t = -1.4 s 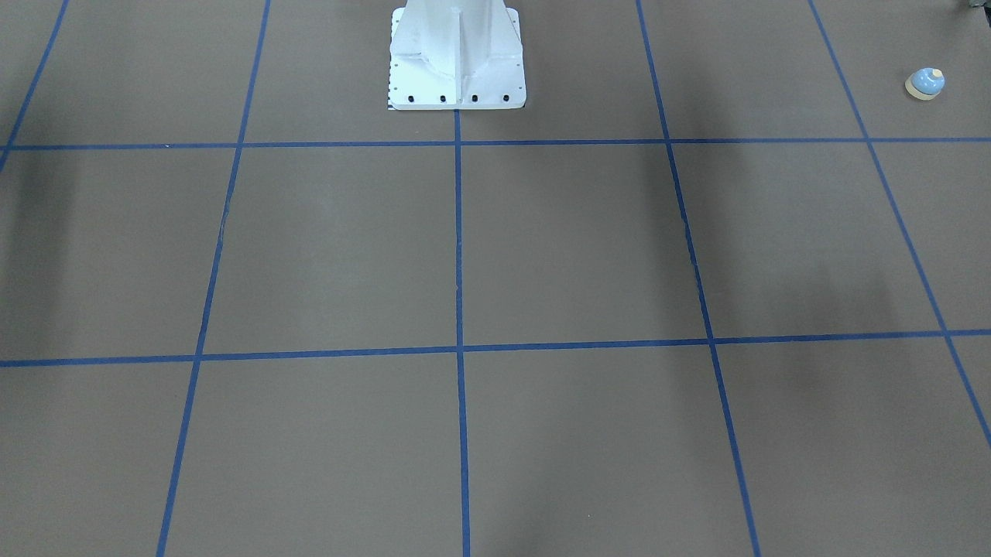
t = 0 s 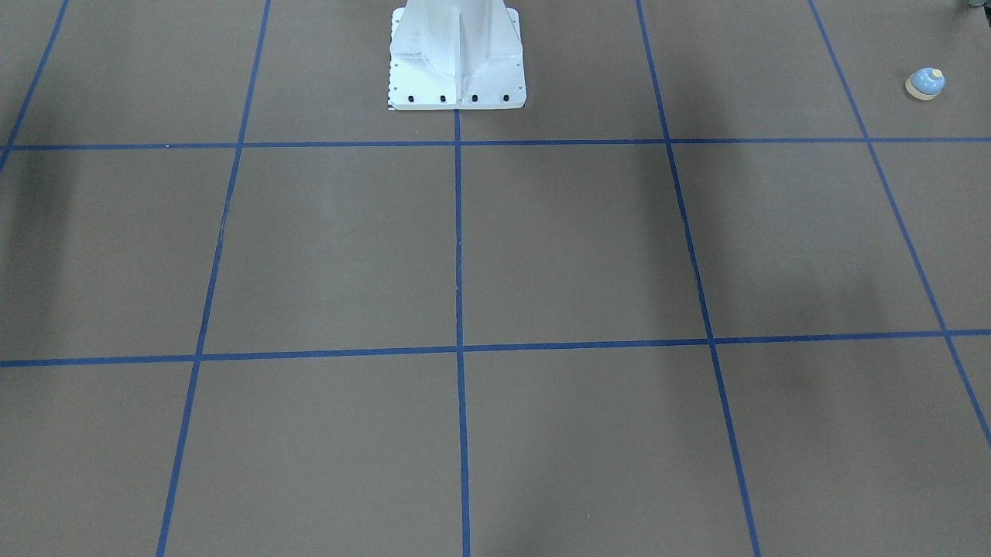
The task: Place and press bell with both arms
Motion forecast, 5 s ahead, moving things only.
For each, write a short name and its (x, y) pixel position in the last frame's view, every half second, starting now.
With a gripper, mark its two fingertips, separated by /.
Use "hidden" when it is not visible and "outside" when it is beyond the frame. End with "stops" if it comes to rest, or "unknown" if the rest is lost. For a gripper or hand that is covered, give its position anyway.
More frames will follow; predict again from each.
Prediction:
robot's left gripper: outside outside outside/(984, 115) outside/(972, 101) outside/(955, 82) (976, 59)/(941, 66) (975, 67)/(937, 68) (966, 73)/(926, 72) (964, 70)/(922, 70) (962, 73)/(920, 72) (958, 77)/(917, 75)

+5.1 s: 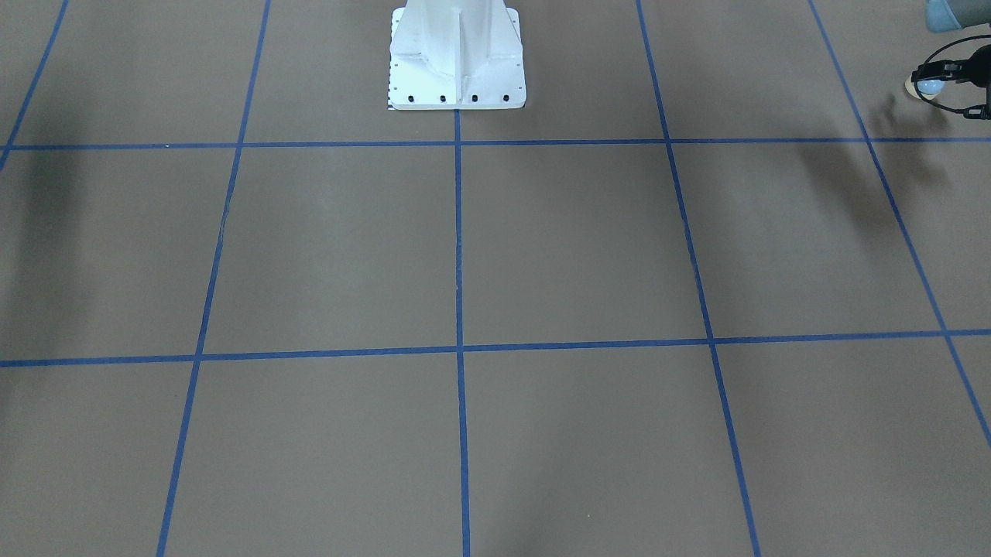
small blue bell: (924, 84) (924, 84) (924, 84) (924, 84) (924, 84) (924, 84) (899, 110) (873, 137) (807, 167) (685, 201) (564, 234)
robot's left gripper: (957, 78)/(916, 76) (950, 87)/(911, 85) (948, 86)/(909, 85) (947, 84)/(908, 83) (945, 83)/(909, 82) (939, 84)/(910, 83) (928, 91)/(900, 89) (900, 112)/(869, 111) (836, 177)/(799, 173) (687, 219)/(648, 215) (564, 258)/(525, 259)

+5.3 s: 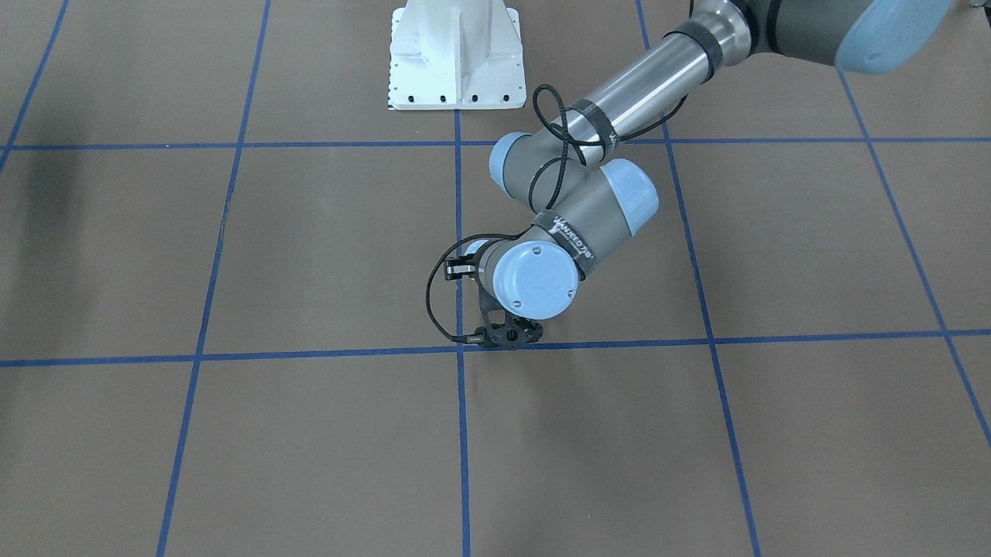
small blue bell: (483, 257) (462, 247) (455, 245) (457, 246) hidden hidden hidden hidden hidden (457, 252) (457, 252)
robot's left gripper: (506, 259)/(467, 263) (475, 246)/(436, 251) (475, 243)/(437, 249) (477, 244)/(440, 250) (477, 246)/(440, 251) (482, 245)/(434, 252) (479, 245)/(425, 252) (531, 231)/(476, 235) (649, 213)/(597, 213) (755, 206)/(704, 204) (838, 203)/(787, 197)
robot's right gripper: outside outside outside outside outside outside outside (81, 269)/(20, 288) (254, 263)/(194, 272) (407, 232)/(356, 235) (451, 228)/(439, 228)

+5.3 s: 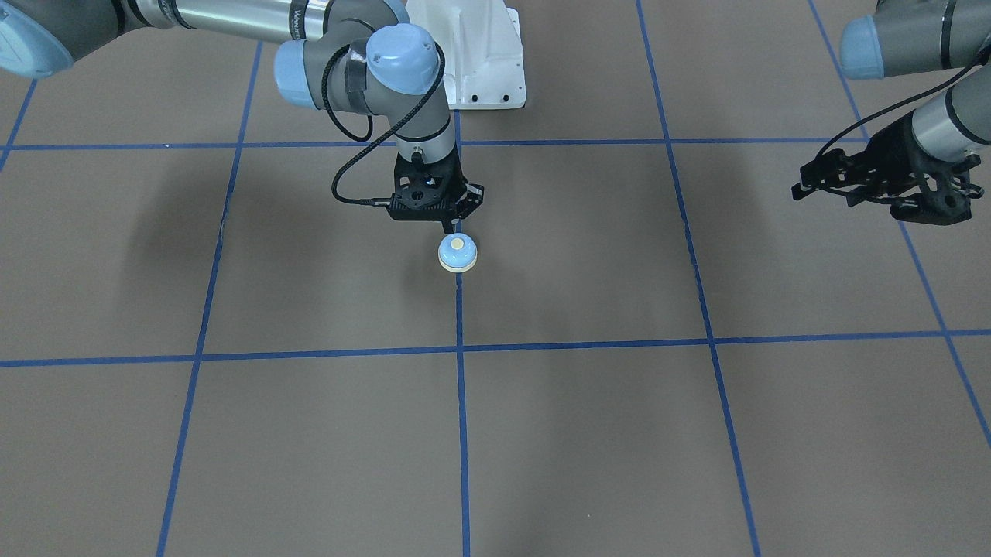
robot's left gripper: (846, 201)/(795, 195) (848, 201)/(797, 196) (848, 202)/(797, 196) (848, 202)/(797, 196) (852, 203)/(801, 195) (923, 206)/(870, 190) outside/(987, 190) outside stops
robot's right gripper: (451, 231)/(451, 231) (456, 235)/(456, 235) (463, 245)/(463, 245) (465, 237)/(465, 237) (383, 234)/(383, 234) (233, 223)/(202, 225) (32, 205)/outside outside outside outside outside

